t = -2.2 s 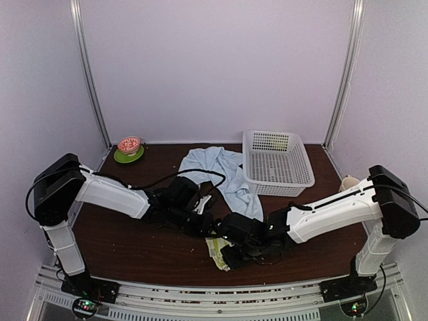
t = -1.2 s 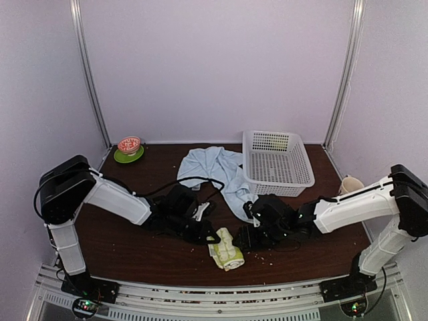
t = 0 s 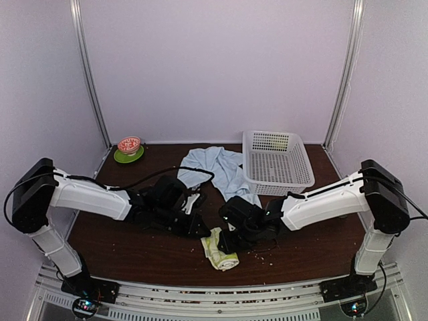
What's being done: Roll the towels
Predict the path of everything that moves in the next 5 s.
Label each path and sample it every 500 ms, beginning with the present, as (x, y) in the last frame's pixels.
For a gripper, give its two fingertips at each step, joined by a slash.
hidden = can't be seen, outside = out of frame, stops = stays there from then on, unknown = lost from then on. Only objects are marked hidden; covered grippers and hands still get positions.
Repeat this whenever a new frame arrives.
green patterned towel: (219, 250) (218, 250) (218, 250) (215, 253) (208, 257) (208, 257) (209, 258) (203, 260) (199, 260) (217, 250) (230, 243)
left gripper: (210, 236)/(211, 233) (216, 234)/(218, 231) (219, 237)/(221, 234) (217, 241)/(219, 238) (207, 245)/(208, 242) (207, 245)/(209, 242) (208, 245)/(209, 242) (206, 246)/(208, 243) (205, 247)/(206, 243) (208, 239)/(209, 235) (217, 231)/(219, 228)
right gripper: (223, 253)/(218, 247) (222, 253)/(217, 247) (223, 254)/(218, 247) (222, 263)/(216, 251) (216, 274)/(206, 257) (218, 266)/(208, 255) (214, 261)/(206, 254) (204, 262)/(199, 258) (202, 265)/(198, 261) (223, 260)/(214, 247) (235, 257)/(223, 240)

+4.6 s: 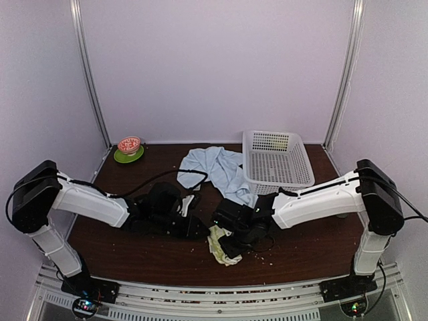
green patterned towel: (224, 245) (233, 242) (236, 241) (237, 240) (238, 239) (240, 239) (241, 239) (243, 239) (247, 239) stops
left gripper: (209, 235)/(211, 232) (220, 230)/(222, 227) (226, 229)/(227, 226) (229, 230)/(231, 227) (232, 229)/(233, 226) (231, 227)/(232, 224) (231, 224)/(232, 222) (235, 223)/(236, 221) (235, 220)/(236, 218) (217, 218)/(219, 216) (235, 215)/(236, 212)
right gripper: (231, 258)/(219, 241) (237, 256)/(225, 240) (241, 253)/(229, 236) (244, 249)/(233, 231) (244, 249)/(234, 230) (239, 256)/(230, 237) (235, 262)/(226, 244) (244, 248)/(234, 234) (254, 233)/(244, 224) (255, 232)/(244, 224) (275, 233)/(270, 224)

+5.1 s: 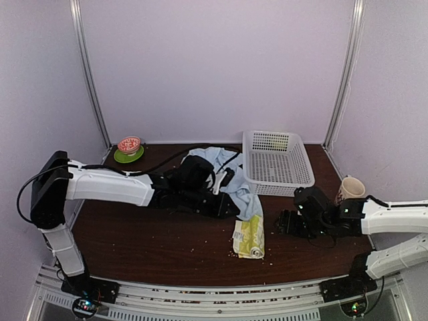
green patterned towel: (249, 238) (248, 238) (246, 238) (246, 238) (246, 238) (243, 238) (243, 239) (241, 238) (239, 237) (234, 235) (229, 236)
left gripper: (239, 215)/(240, 211) (235, 224)/(237, 221) (232, 233)/(235, 230) (229, 241)/(232, 238) (224, 239)/(227, 237) (223, 236)/(226, 233) (224, 225)/(226, 222) (222, 226)/(225, 223) (220, 234)/(222, 232) (218, 239)/(221, 237) (217, 239)/(220, 237)
right gripper: (279, 233)/(275, 224) (274, 233)/(270, 225) (269, 234)/(266, 227) (260, 235)/(256, 229) (255, 233)/(247, 227) (247, 235)/(240, 229) (245, 232)/(237, 226) (247, 233)/(239, 226) (249, 235)/(243, 230) (245, 237)/(240, 231) (234, 238)/(230, 233)

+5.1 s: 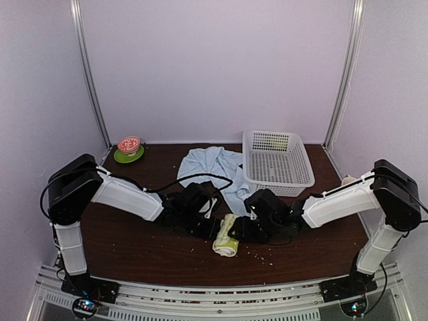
green patterned towel: (228, 236) (226, 236) (229, 228) (252, 187) (277, 133) (262, 143) (260, 169) (258, 171) stops
left gripper: (217, 239)/(220, 237) (215, 239)/(218, 236) (211, 237)/(213, 234) (202, 222)/(203, 219) (192, 219)/(194, 216) (195, 216)/(198, 212) (199, 218)/(202, 215) (200, 220)/(203, 216) (201, 221)/(204, 217) (201, 220)/(205, 215) (200, 218)/(207, 211)
right gripper: (233, 238)/(228, 233) (228, 237)/(223, 232) (230, 229)/(225, 225) (254, 189)/(249, 184) (280, 135)/(277, 130) (264, 145)/(260, 142) (262, 174)/(257, 173) (261, 178)/(255, 176) (267, 182)/(253, 179) (270, 165)/(255, 162) (270, 140)/(260, 138)

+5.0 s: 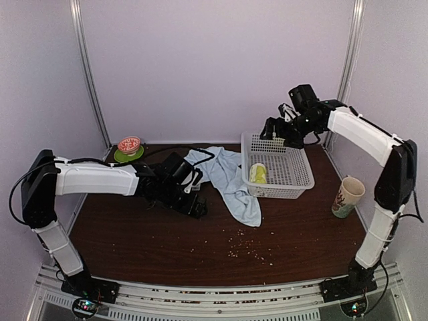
green patterned towel: (257, 175) (257, 175) (257, 175) (257, 175) (257, 175) (258, 174) (259, 173) (261, 172) (264, 170) stops
light blue towel: (222, 179) (222, 179) (222, 179) (222, 179) (222, 179) (222, 179) (220, 180) (213, 184) (206, 188) (194, 205) (193, 207)
left gripper: (200, 218)/(207, 211) (196, 196)/(200, 186) (196, 201)/(200, 195) (223, 200)/(228, 193) (240, 215)/(245, 205) (243, 220)/(248, 211) (239, 224)/(243, 216) (218, 230)/(222, 224) (198, 235)/(200, 231) (159, 249)/(168, 238) (178, 229)/(184, 222)
right gripper: (270, 139)/(260, 137) (262, 197)/(253, 187) (248, 223)/(243, 211) (257, 212)/(255, 199) (265, 207)/(265, 195) (268, 208)/(268, 196) (271, 210)/(270, 198) (273, 204)/(272, 195) (276, 199)/(273, 191) (266, 207)/(262, 197) (262, 220)/(255, 211)

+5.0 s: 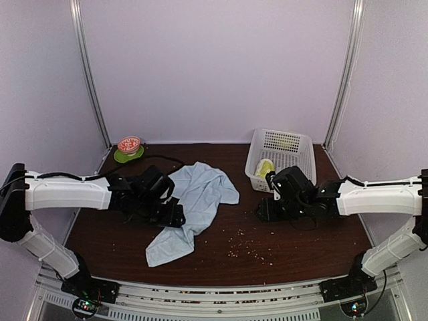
light blue towel: (193, 207) (193, 207) (193, 206) (196, 191) (202, 133) (165, 187) (159, 202) (158, 202) (171, 208) (219, 224) (227, 236)
left gripper: (180, 227)/(185, 220) (160, 258)/(170, 249) (155, 272)/(160, 265) (151, 231)/(153, 228) (136, 71)/(136, 66) (119, 108)/(119, 103) (110, 127)/(110, 122) (108, 129)/(108, 124) (113, 143)/(113, 138) (137, 179)/(137, 175) (137, 233)/(140, 221)
right gripper: (261, 221)/(255, 212) (246, 227)/(240, 217) (252, 221)/(245, 209) (266, 210)/(256, 196) (287, 193)/(275, 174) (256, 225)/(246, 212) (232, 234)/(224, 223) (224, 238)/(216, 225) (234, 226)/(228, 214) (279, 206)/(276, 200) (299, 230)/(294, 217)

